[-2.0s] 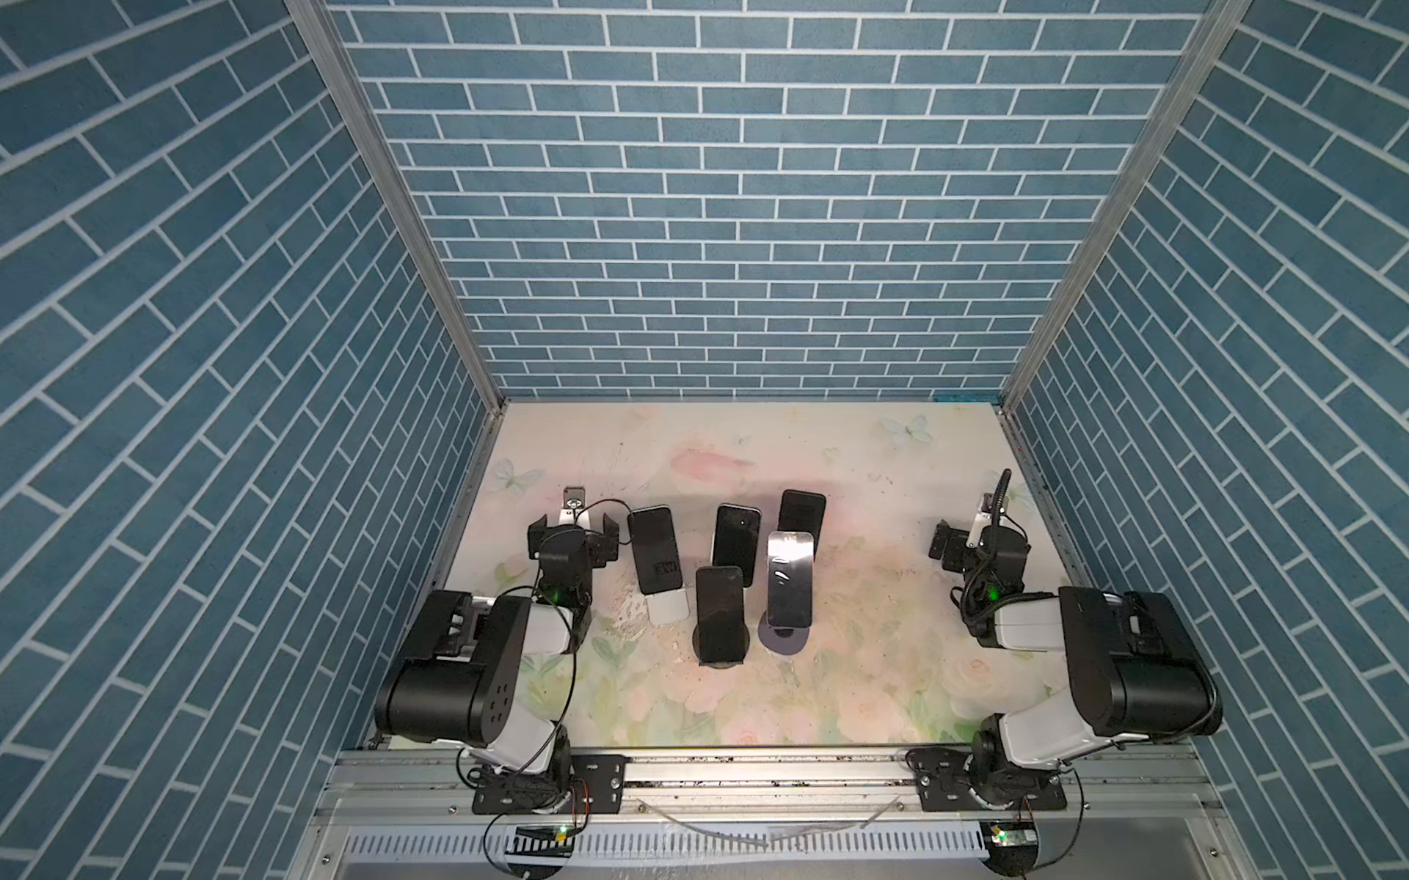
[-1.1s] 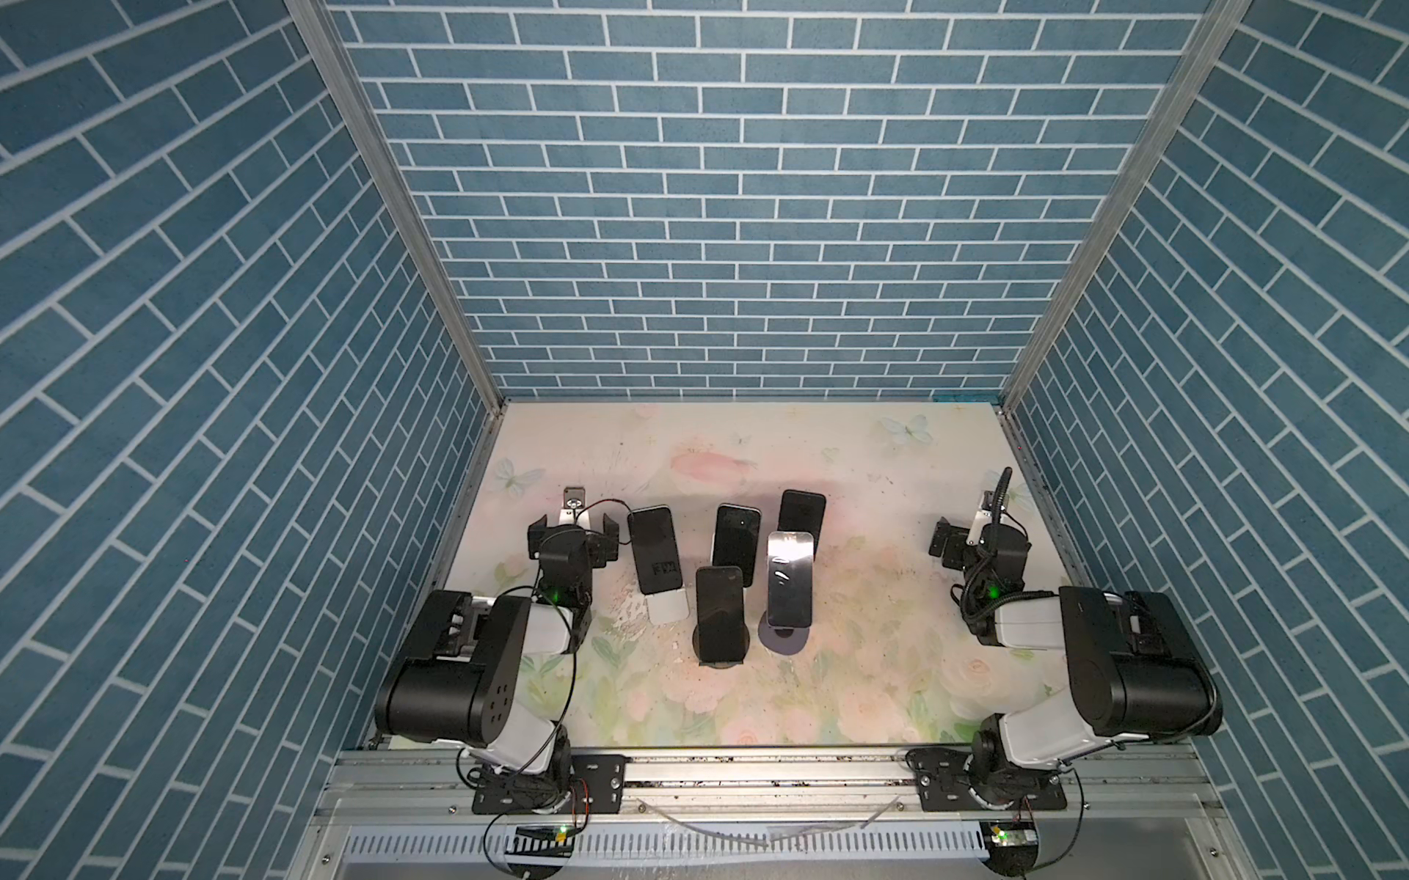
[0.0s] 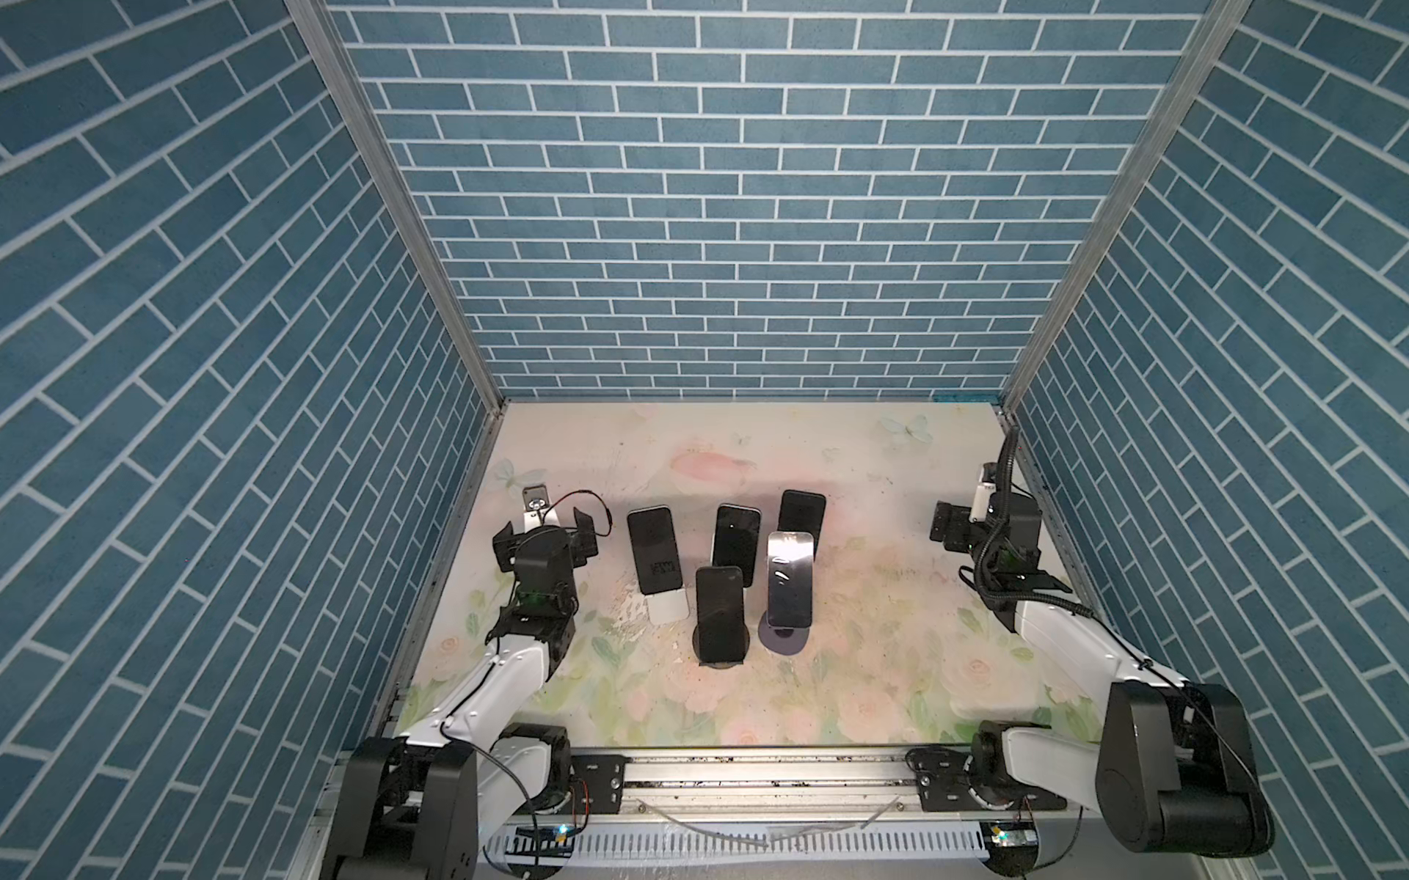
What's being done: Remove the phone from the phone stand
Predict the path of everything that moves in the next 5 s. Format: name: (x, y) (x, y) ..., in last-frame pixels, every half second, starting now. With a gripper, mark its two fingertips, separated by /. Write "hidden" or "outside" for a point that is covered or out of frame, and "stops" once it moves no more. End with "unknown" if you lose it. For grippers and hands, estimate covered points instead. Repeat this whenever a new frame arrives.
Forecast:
robot's left gripper: (514, 523)/(574, 511) (513, 526)/(573, 508) (530, 511)/(589, 493) (572, 493)/(631, 483) (641, 492)/(698, 494) (656, 492)/(712, 495) (664, 488)/(719, 494) (646, 492)/(704, 498) stops
robot's right gripper: (938, 505)/(991, 511) (917, 508)/(969, 515) (908, 496)/(959, 502) (886, 499)/(940, 501) (846, 510)/(899, 507) (790, 545)/(843, 532) (769, 554)/(825, 540) (764, 563)/(820, 551) stops

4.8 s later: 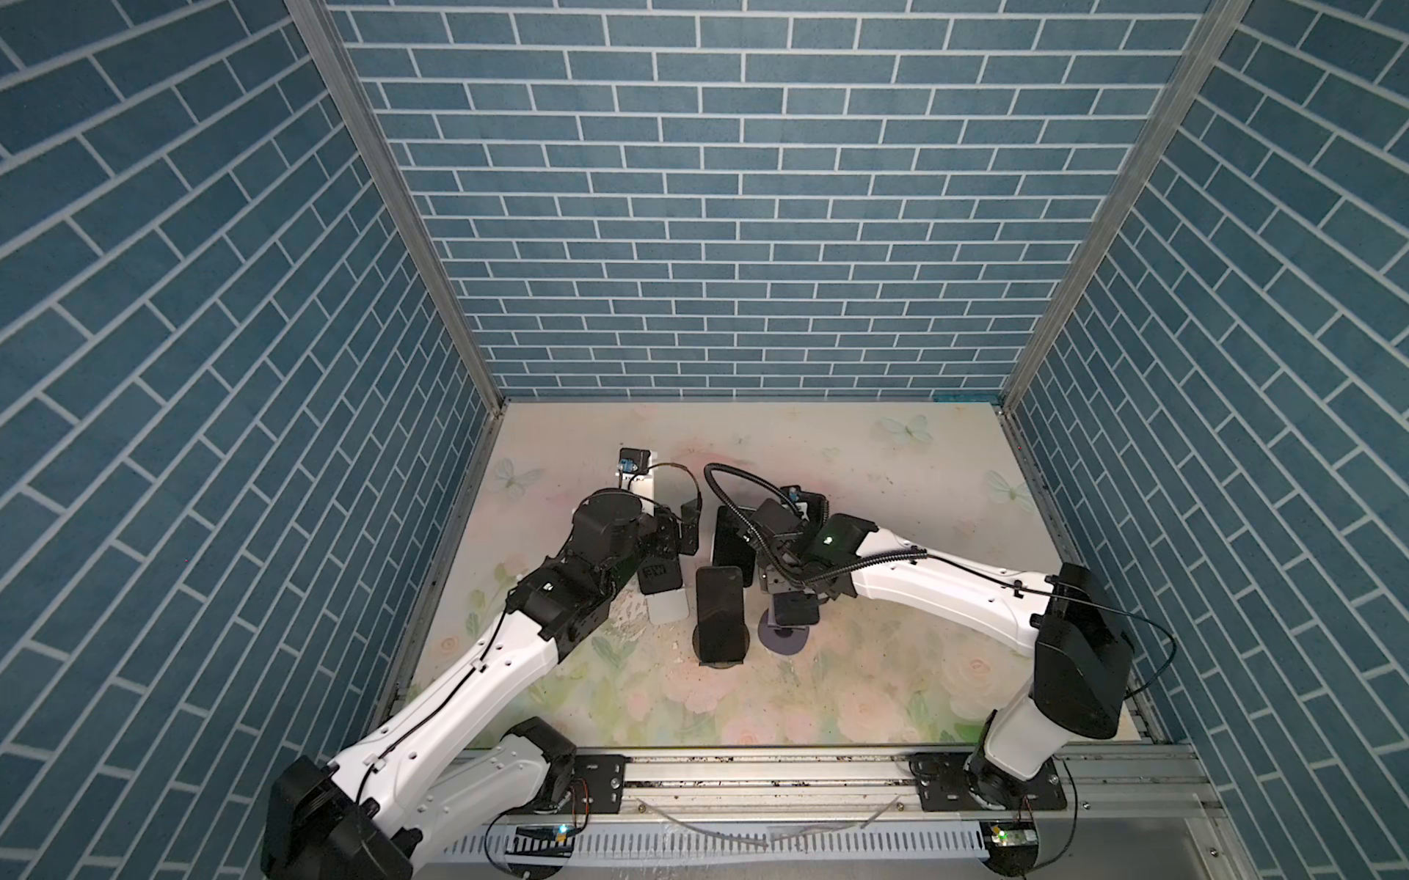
glossy dark smartphone: (795, 576) (820, 569) (864, 568) (885, 560) (869, 542) (859, 528) stops
robot's left gripper: (643, 494)/(701, 502) (645, 494)/(703, 502) (662, 487)/(718, 499) (676, 483)/(729, 499) (671, 489)/(724, 505) stops
robot's right gripper: (769, 567)/(812, 562) (778, 552)/(822, 549) (857, 544)/(902, 550) (868, 549)/(909, 554) (847, 523)/(884, 525) (838, 516)/(873, 515) stops

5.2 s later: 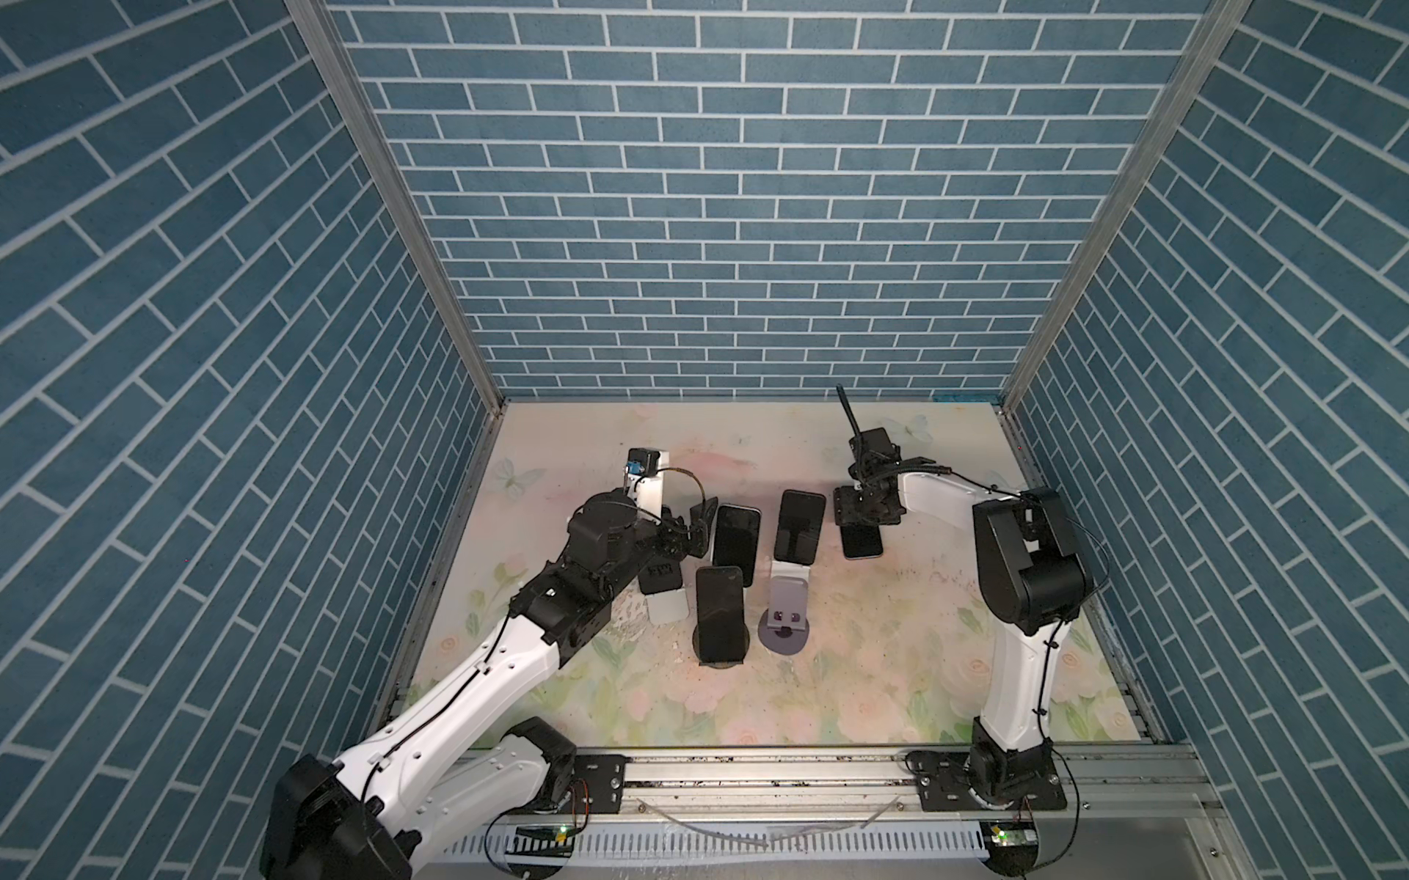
robot's right gripper: (838, 515)/(871, 516) (837, 515)/(873, 515) (835, 514)/(873, 514) (843, 500)/(883, 502) (845, 526)/(888, 524) (819, 551)/(864, 545) (775, 576)/(827, 565) (767, 580)/(819, 573) (766, 587)/(812, 581) (772, 592)/(812, 587) (777, 592)/(810, 589)

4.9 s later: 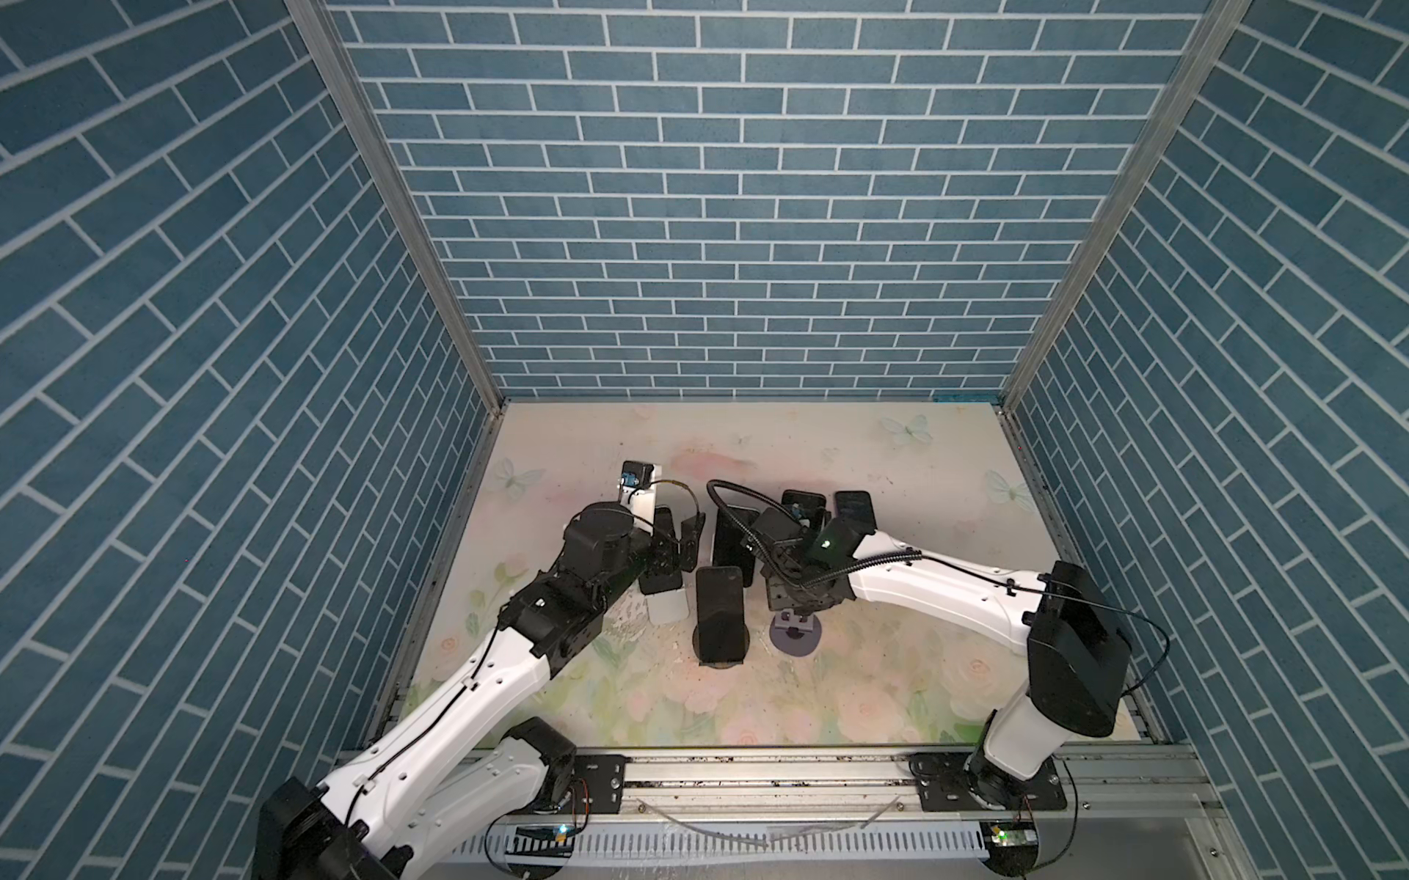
purple round-base phone stand: (795, 612) (803, 614) (811, 616) (816, 616) (850, 604) (897, 578) (917, 532) (922, 498) (915, 493) stops
robot's right gripper: (776, 592)/(809, 588) (785, 599)/(823, 594) (797, 607)/(836, 602) (799, 606)/(834, 602) (839, 591)/(875, 592) (887, 562)/(923, 566) (919, 507)/(954, 514) (913, 471)/(945, 477) (904, 468)/(935, 471) stops

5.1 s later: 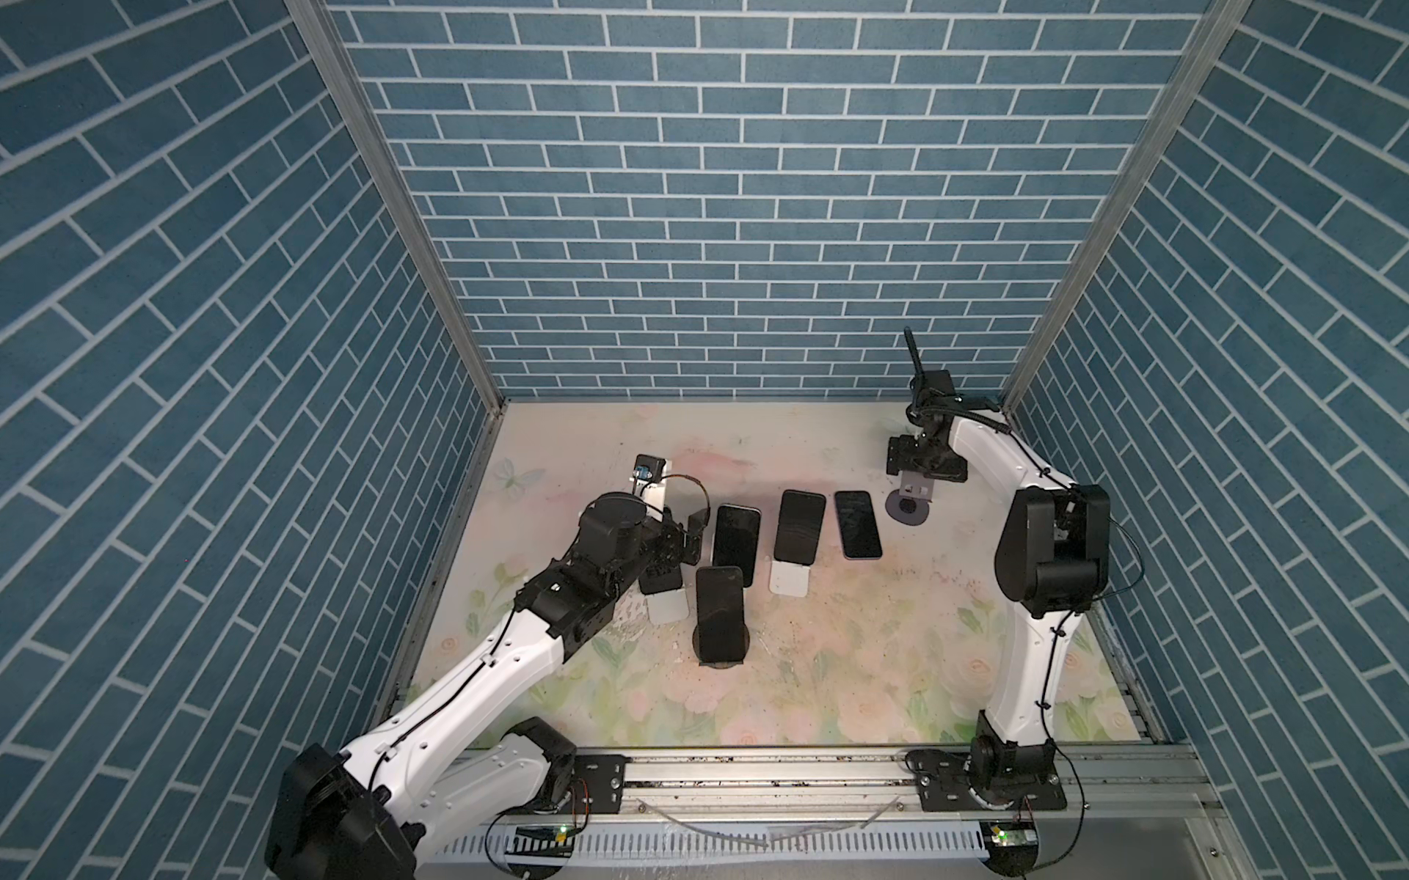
robot's right gripper: (896, 470)/(942, 475) (897, 462)/(946, 466) (864, 489)/(916, 488) (834, 528)/(885, 523) (790, 537)/(846, 529) (772, 529)/(827, 525) (771, 520)/(824, 520) (772, 515)/(820, 518) (778, 519)/(817, 522) stops

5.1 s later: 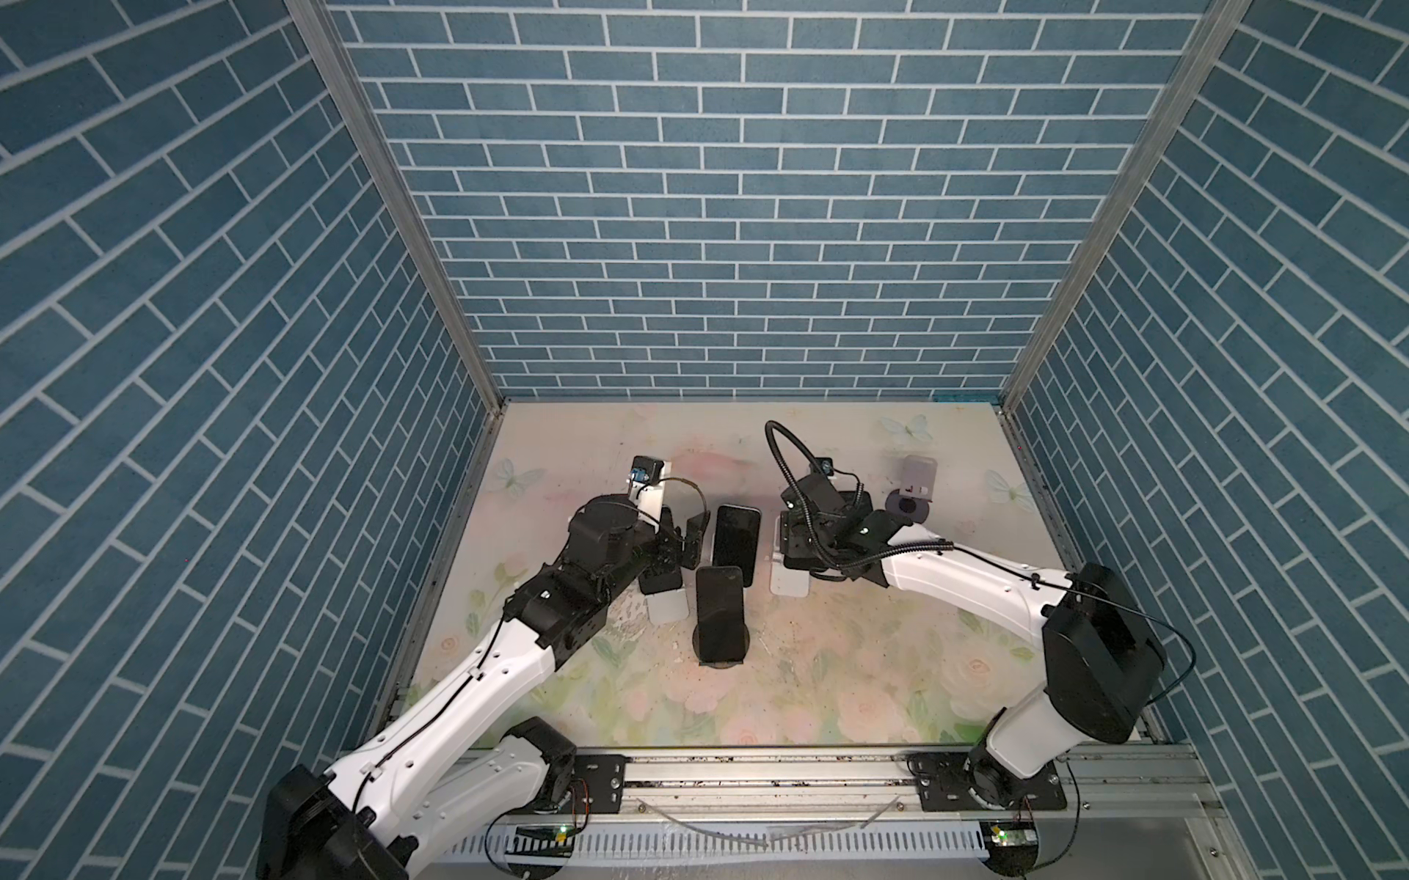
black smartphone: (810, 528) (821, 519) (870, 546) (882, 599) (879, 613) stops
robot's right gripper: (787, 524)/(825, 525) (797, 511)/(837, 511) (848, 533)/(889, 538) (860, 590)/(900, 595) (856, 605)/(895, 610) stops

